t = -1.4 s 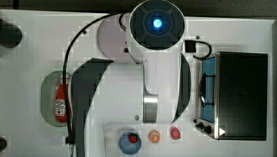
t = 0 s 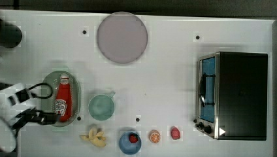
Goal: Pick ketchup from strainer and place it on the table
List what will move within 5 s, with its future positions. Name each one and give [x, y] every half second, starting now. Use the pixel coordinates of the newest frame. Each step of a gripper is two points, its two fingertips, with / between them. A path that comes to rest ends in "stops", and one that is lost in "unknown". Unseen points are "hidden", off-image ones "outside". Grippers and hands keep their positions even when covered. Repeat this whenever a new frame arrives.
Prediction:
red ketchup bottle: [64, 99] [64, 99] [64, 99] [64, 99] [64, 99] [59, 96] [53, 93] [44, 87] [64, 68] [119, 45] [137, 56]
gripper: [53, 116]/[29, 109] [45, 121]/[22, 119] [61, 118]/[41, 119] [67, 112]/[47, 113] [71, 113]/[52, 113] [68, 111]/[56, 110] [65, 107]/[52, 106] [46, 105]/[30, 101] [61, 90]/[45, 84] [117, 69]/[103, 62] [164, 68]/[149, 60]

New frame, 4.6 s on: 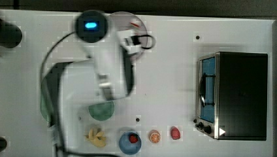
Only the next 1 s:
red ketchup bottle: [126, 42] [139, 58] [152, 74]
gripper: [125, 69]/[110, 62] [165, 69]/[151, 61] [159, 87]/[146, 80]

